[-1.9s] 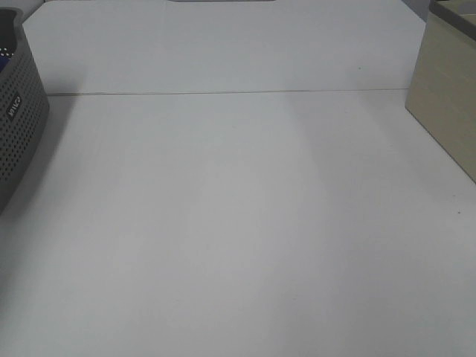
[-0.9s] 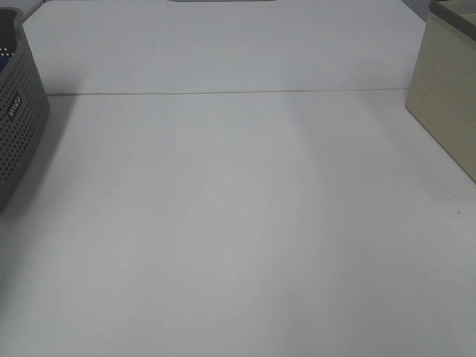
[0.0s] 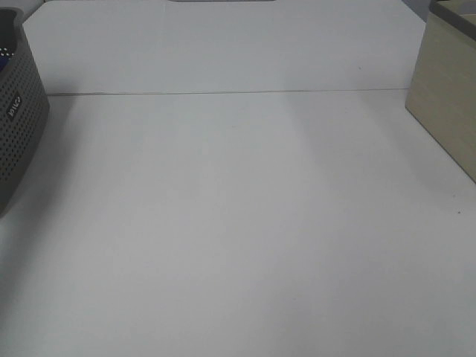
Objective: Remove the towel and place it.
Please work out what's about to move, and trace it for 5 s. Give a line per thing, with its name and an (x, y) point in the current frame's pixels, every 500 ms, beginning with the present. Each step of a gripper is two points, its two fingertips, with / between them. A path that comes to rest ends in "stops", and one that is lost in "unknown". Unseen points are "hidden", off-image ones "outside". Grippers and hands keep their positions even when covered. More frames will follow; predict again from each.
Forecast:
blue towel: (3, 64) (3, 59) (2, 62) (11, 68) (67, 57) (84, 59) (91, 56) (91, 57) (94, 59) (91, 62) (120, 44)
right gripper: outside outside outside (437, 205)/(451, 193) (321, 144)/(338, 103) (234, 89)/(245, 56) (170, 87)/(184, 59) (127, 111)/(145, 91) (126, 110)/(134, 103) (144, 96)/(148, 91) (237, 48)/(241, 43)

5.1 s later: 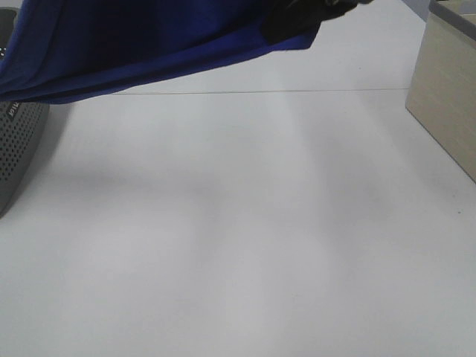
blue towel: (128, 39) (233, 62) (296, 84) (211, 85) (217, 66) (181, 66) (199, 53) (208, 52) (212, 53) (225, 56) (222, 58)

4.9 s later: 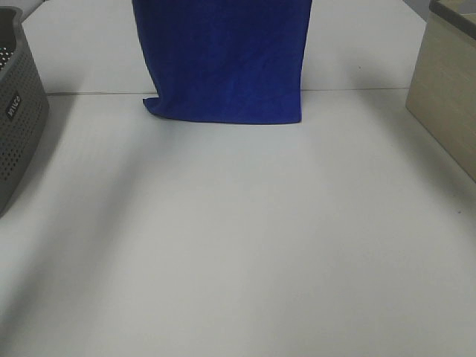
blue towel: (225, 59) (215, 57) (207, 71) (204, 73) (219, 80) (216, 152) (212, 225) (213, 252) (215, 256) stops
right gripper: outside outside outside outside (400, 52)/(393, 45) (410, 169)/(401, 160) (420, 286)/(409, 276) outside outside outside outside

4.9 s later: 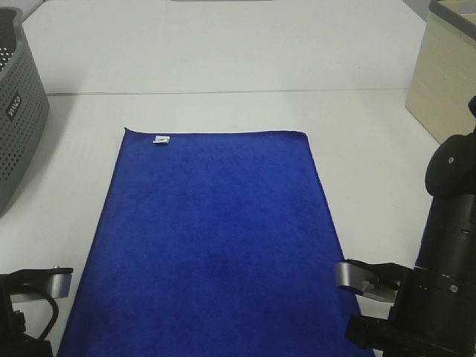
left gripper: outside outside outside outside outside (43, 170)/(85, 175) (60, 141)/(98, 138) (87, 142)/(121, 136) (103, 146)/(135, 138) (103, 147)/(135, 139) (108, 151)/(139, 145)
right gripper: outside outside outside outside outside (399, 146)/(361, 132) (373, 119)/(341, 105) (356, 129)/(328, 118) (346, 144)/(320, 134) (340, 149)/(314, 139) (332, 147)/(305, 139)

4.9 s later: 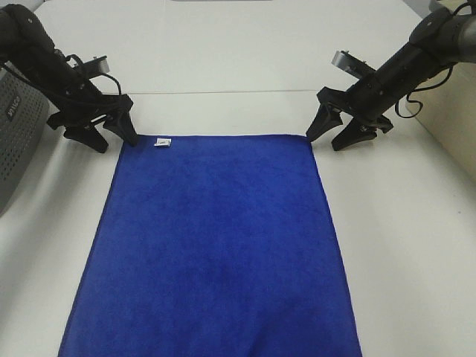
blue towel: (213, 257) (213, 257) (215, 258) (217, 259) (220, 252) (221, 237) (216, 229) (214, 230) (212, 231) stops
left gripper: (104, 152)/(135, 144) (117, 150)/(151, 145) (141, 150)/(170, 147) (153, 150)/(167, 148) (157, 139)/(162, 137) (162, 103)/(167, 99) (169, 76)/(175, 72) (170, 80)/(176, 76) (171, 85)/(177, 81) (172, 88)/(177, 83) (171, 89)/(177, 85)
right gripper: (335, 148)/(309, 139) (323, 144)/(295, 139) (299, 142)/(271, 143) (291, 144)/(277, 144) (288, 130)/(284, 127) (281, 93)/(276, 89) (270, 75)/(266, 71) (268, 79)/(264, 74) (267, 82)/(262, 78) (266, 86)/(262, 81) (266, 89)/(261, 85)

